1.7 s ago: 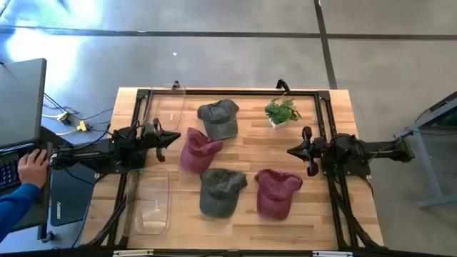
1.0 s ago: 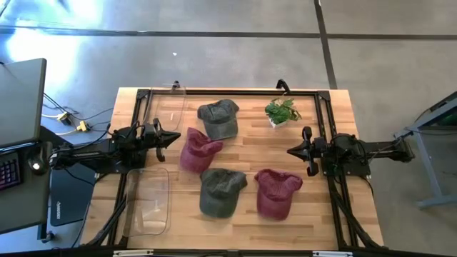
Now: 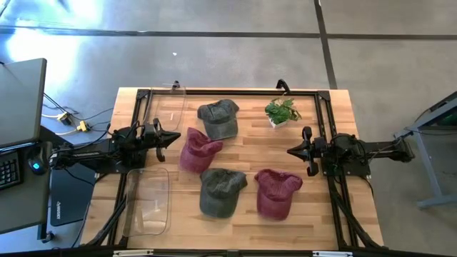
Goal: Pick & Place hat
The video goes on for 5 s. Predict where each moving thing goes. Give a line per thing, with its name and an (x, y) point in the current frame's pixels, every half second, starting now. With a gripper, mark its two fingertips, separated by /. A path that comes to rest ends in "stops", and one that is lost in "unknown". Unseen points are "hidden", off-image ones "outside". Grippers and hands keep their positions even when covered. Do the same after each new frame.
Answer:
dark green-gray cap: (221, 192) (221, 192) (221, 192) (221, 192) (221, 192) (221, 192) (221, 192) (221, 194) (224, 183) (237, 151) (241, 159)
robot's left gripper: (181, 135)/(181, 135) (181, 135)/(181, 135) (175, 129)/(175, 129) (159, 106)/(159, 106) (212, 124)/(212, 124) (232, 155)/(231, 158) (236, 165)/(233, 173) (234, 167)/(233, 174) (229, 175)/(229, 175) (238, 141)/(238, 141) (242, 162)/(242, 162)

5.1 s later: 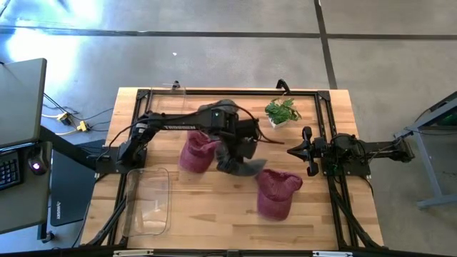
dark green-gray cap: (241, 160) (242, 160) (243, 161) (241, 158) (212, 147) (185, 166) (157, 186) (146, 199) (155, 200) (152, 194) (147, 186)
robot's left gripper: (241, 163)/(241, 163) (243, 167)/(243, 167) (244, 167)/(244, 167) (240, 149)/(240, 149) (207, 156)/(207, 156) (175, 192)/(175, 192) (145, 205)/(145, 205) (140, 196)/(140, 196) (137, 193)/(137, 193) (128, 187)/(128, 187) (136, 182)/(136, 182)
robot's right gripper: (287, 152)/(287, 151) (287, 152)/(287, 151) (287, 152)/(287, 151) (288, 151)/(288, 150) (287, 148)/(287, 147) (288, 136)/(288, 136) stops

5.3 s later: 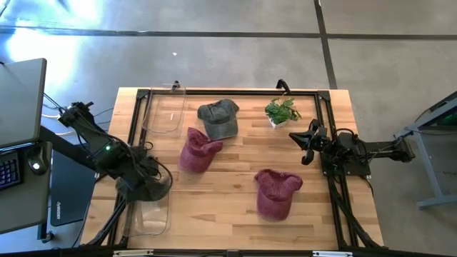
maroon cap: (276, 193) (276, 193) (276, 193) (276, 193) (276, 193) (276, 193) (276, 193) (276, 193) (276, 193) (270, 199) (263, 207)
robot's left gripper: (146, 177)/(146, 177) (151, 167)/(151, 169) (140, 168)/(143, 171) (146, 196)/(146, 196) (146, 166)/(146, 166) (162, 178)/(162, 178) (203, 153)/(203, 153) (229, 137)/(229, 137) (223, 145)/(223, 145) (216, 150)/(216, 150) (219, 146)/(219, 146)
robot's right gripper: (289, 135)/(289, 134) (289, 135)/(289, 134) (289, 135)/(289, 134) (289, 135)/(289, 134) (289, 135)/(289, 134) (290, 133)/(291, 132) (301, 118)/(301, 118) (285, 160)/(285, 160) (285, 178)/(290, 174) (277, 184)/(279, 181) (272, 185)/(271, 177)

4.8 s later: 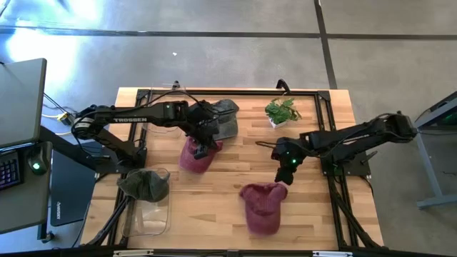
maroon cap: (264, 207) (263, 207) (261, 193) (260, 179) (258, 166) (259, 166) (255, 169) (246, 166) (248, 162) (247, 162) (244, 165)
robot's left gripper: (218, 148)/(218, 148) (219, 145)/(219, 145) (224, 140)/(224, 140) (228, 131)/(228, 131) (222, 134)/(222, 134) (220, 135)/(220, 135) (224, 139)/(224, 139) (242, 137)/(236, 147) (249, 141)/(243, 153) (248, 150)/(243, 158) (241, 159)/(241, 160)
robot's right gripper: (275, 182)/(276, 179) (270, 192)/(268, 182) (270, 183)/(271, 182) (263, 167)/(263, 167) (253, 187)/(253, 179) (251, 191)/(252, 182) (250, 179)/(250, 178) (249, 158)/(249, 157) (248, 155)/(248, 154) (248, 156)/(248, 155) (250, 154)/(249, 151)

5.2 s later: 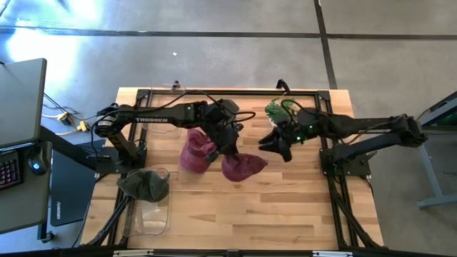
maroon cap: (242, 166) (242, 163) (241, 160) (204, 114) (178, 86) (169, 86) (171, 89) (170, 93) stops
robot's left gripper: (240, 160)/(240, 160) (242, 154)/(242, 154) (235, 152)/(235, 152) (206, 105)/(206, 105) (173, 64)/(173, 64) (167, 69)/(167, 69) (172, 80)/(172, 80) (168, 73)/(170, 77) (163, 71)/(170, 75) (171, 90)/(174, 91) (170, 84)/(171, 85)
robot's right gripper: (259, 150)/(259, 144) (253, 165)/(253, 160) (257, 153)/(257, 152) (263, 136)/(263, 136) (263, 136)/(263, 136) (263, 134)/(263, 134) (263, 134)/(263, 134) (263, 134)/(263, 134) (263, 134)/(263, 133) (262, 131)/(262, 130) (262, 128)/(262, 128)

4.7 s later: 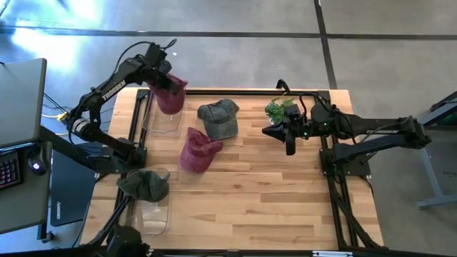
gray cap: (219, 119) (219, 119) (219, 119) (219, 119) (220, 120) (226, 122) (234, 110) (241, 132) (240, 130) (242, 139) (245, 149)
robot's left gripper: (169, 85)/(170, 86) (178, 91)/(178, 91) (212, 109)/(213, 109) (212, 101)/(218, 104) (211, 105)/(217, 108) (221, 114)/(221, 115) (232, 104)/(232, 104) (237, 113)/(237, 113) (235, 113)/(235, 113) (232, 122)/(230, 129) (253, 127)/(248, 139)
robot's right gripper: (262, 131)/(262, 131) (263, 123)/(263, 123) (263, 121)/(263, 120) (262, 126)/(262, 126) (262, 125)/(262, 125) (263, 127)/(263, 127) (264, 118)/(265, 117) (251, 122)/(255, 114) (245, 129)/(245, 127) (249, 136)/(249, 136) (249, 144)/(249, 144)

